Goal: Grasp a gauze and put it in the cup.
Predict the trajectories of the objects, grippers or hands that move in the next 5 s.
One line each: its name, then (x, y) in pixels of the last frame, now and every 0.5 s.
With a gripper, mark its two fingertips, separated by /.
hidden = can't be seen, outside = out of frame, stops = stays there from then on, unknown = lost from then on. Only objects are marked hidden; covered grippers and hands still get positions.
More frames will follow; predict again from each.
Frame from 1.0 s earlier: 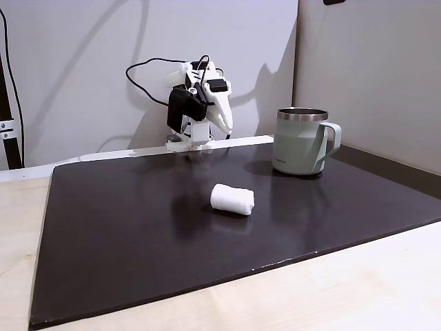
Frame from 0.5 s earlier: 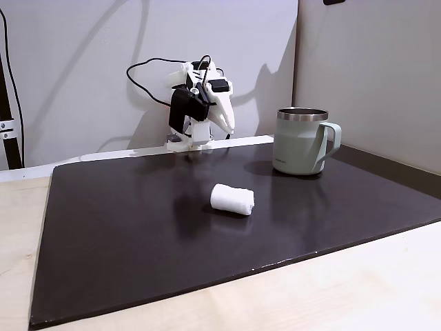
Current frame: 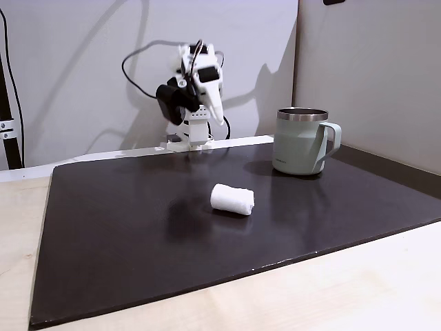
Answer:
white gauze roll: (232, 199) (232, 199) (232, 199) (233, 199) (235, 198) (237, 196) (236, 192) (267, 92) (289, 67) hidden hidden
white robot gripper: (222, 123)/(220, 125) (226, 119)/(229, 121) (211, 149)/(227, 151) (216, 183)/(233, 178) (220, 193)/(233, 187) (224, 203)/(234, 195) (225, 201)/(233, 192) (254, 102)/(257, 101) (284, 72)/(277, 74) (295, 80)/(282, 85) (306, 87)/(286, 95)

